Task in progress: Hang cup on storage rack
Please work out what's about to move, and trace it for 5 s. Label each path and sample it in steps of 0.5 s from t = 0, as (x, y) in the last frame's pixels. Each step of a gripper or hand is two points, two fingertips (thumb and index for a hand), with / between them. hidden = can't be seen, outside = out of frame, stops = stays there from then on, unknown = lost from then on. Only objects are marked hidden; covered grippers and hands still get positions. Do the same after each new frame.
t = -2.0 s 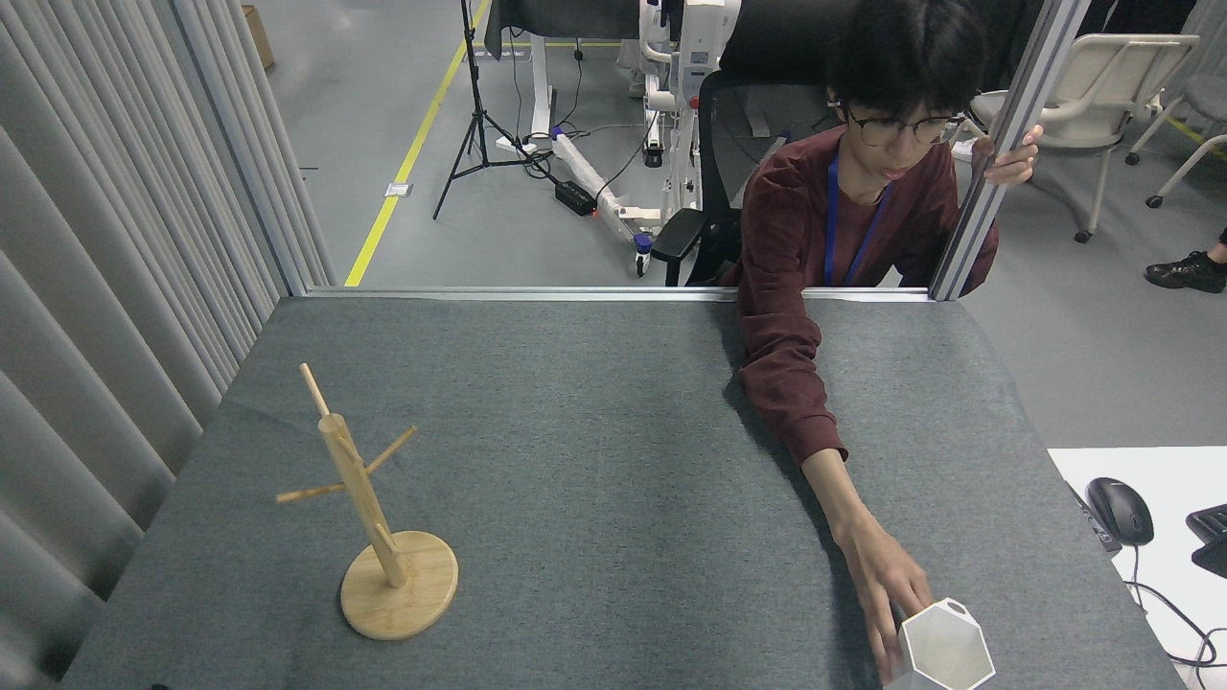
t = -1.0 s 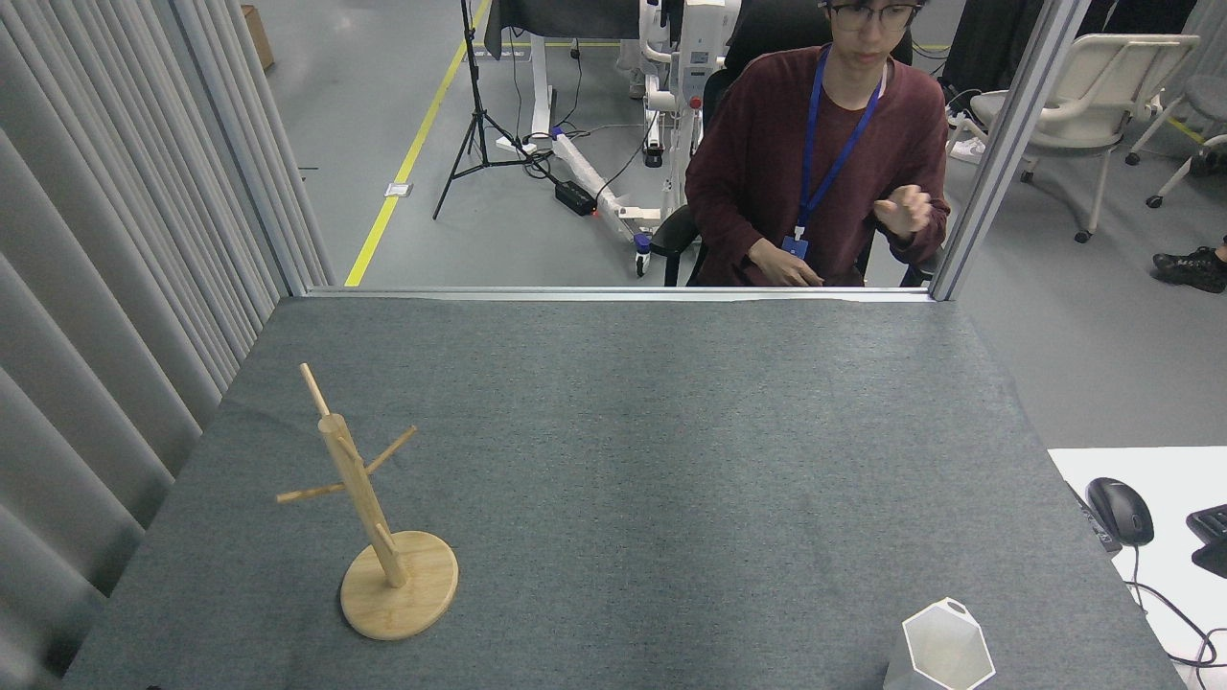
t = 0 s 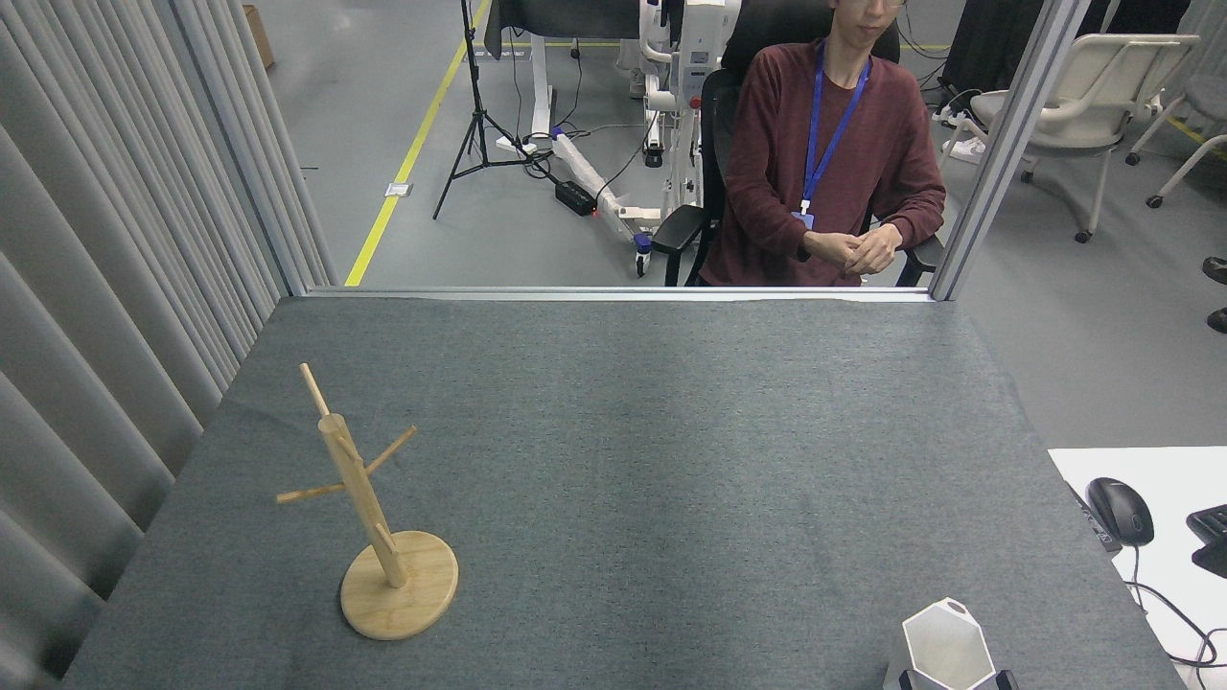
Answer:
white hexagonal cup: (939, 654) (939, 654) (931, 650) (944, 620) (851, 580) (701, 581) (618, 624) (585, 658) (562, 674) (555, 677) (552, 674)
hand on the left: (859, 240)/(867, 261) (864, 160)/(880, 168) (861, 88)/(884, 78) (847, 58)/(865, 46) (856, 66)/(873, 61) (863, 70)/(882, 68) stops
hand on the right: (861, 236)/(846, 259) (869, 160)/(857, 163) (869, 87)/(881, 77) (857, 59)/(871, 49) (867, 65)/(864, 79) (875, 70)/(861, 89) (877, 68)/(862, 84) (878, 67)/(866, 80) (875, 61)/(859, 69) (871, 59)/(852, 70) (870, 60)/(849, 71)
robot's left gripper: (171, 688)/outside (172, 688)/outside (175, 688)/outside (218, 678)/outside (395, 664)/outside (558, 668)/outside (555, 663)/outside (555, 656)/outside stops
robot's right gripper: (995, 669)/(906, 672) (989, 655)/(902, 658) (954, 638)/(896, 642) (966, 605)/(905, 610) (901, 570)/(840, 580) (698, 552)/(634, 579) (648, 617)/(584, 657) (613, 647)/outside (581, 665)/outside (571, 669)/outside (570, 663)/outside

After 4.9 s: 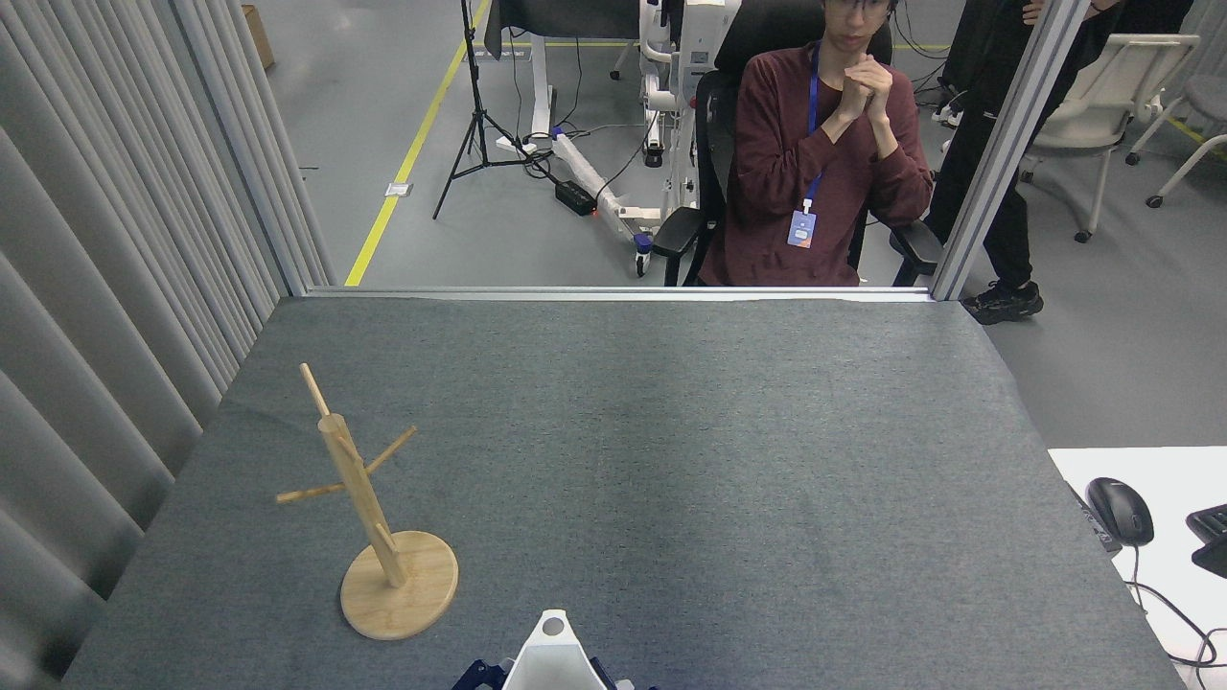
white hexagonal cup: (552, 675) (552, 671) (564, 673) (570, 674) (563, 673) (493, 650) (307, 616) (255, 571) (277, 540) (302, 531) (314, 528)
robot's left gripper: (558, 649)/outside (594, 661)/(607, 675) (602, 666)/(612, 678) (602, 667)/(613, 681) (597, 667)/(609, 680) (543, 641)/(557, 655) (330, 585)/(346, 591) (271, 539)/(288, 544) (296, 510)/(313, 516) (311, 500)/(353, 521) (286, 493)/(368, 535)
robot's right gripper: (570, 665)/outside (570, 661)/outside (587, 659)/outside (588, 646)/outside (786, 551)/(692, 563) (985, 665)/(893, 662) outside/(929, 684) stops

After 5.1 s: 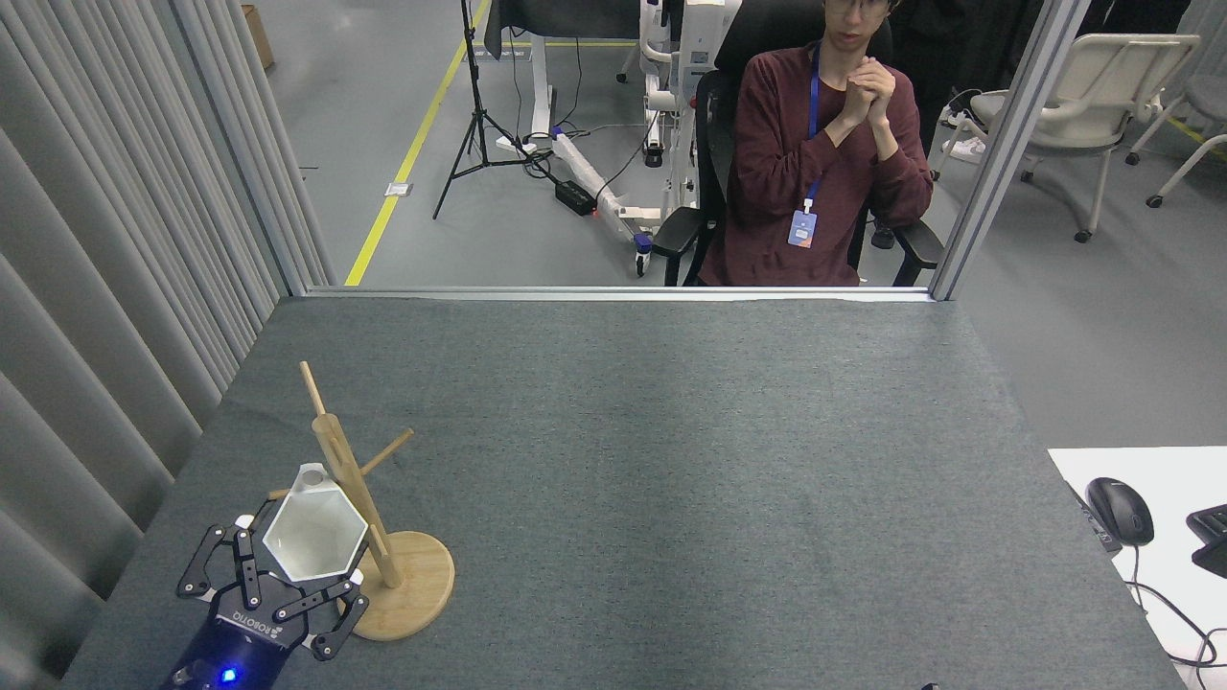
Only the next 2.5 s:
white hexagonal cup: (314, 529) (309, 542) (312, 550) (319, 559) (324, 565) (330, 565)
robot's left gripper: (286, 493)/(368, 535) (280, 506)/(364, 550) (282, 523)/(366, 567) (282, 540)/(365, 581) (279, 551)/(363, 590) (280, 584)/(364, 621)

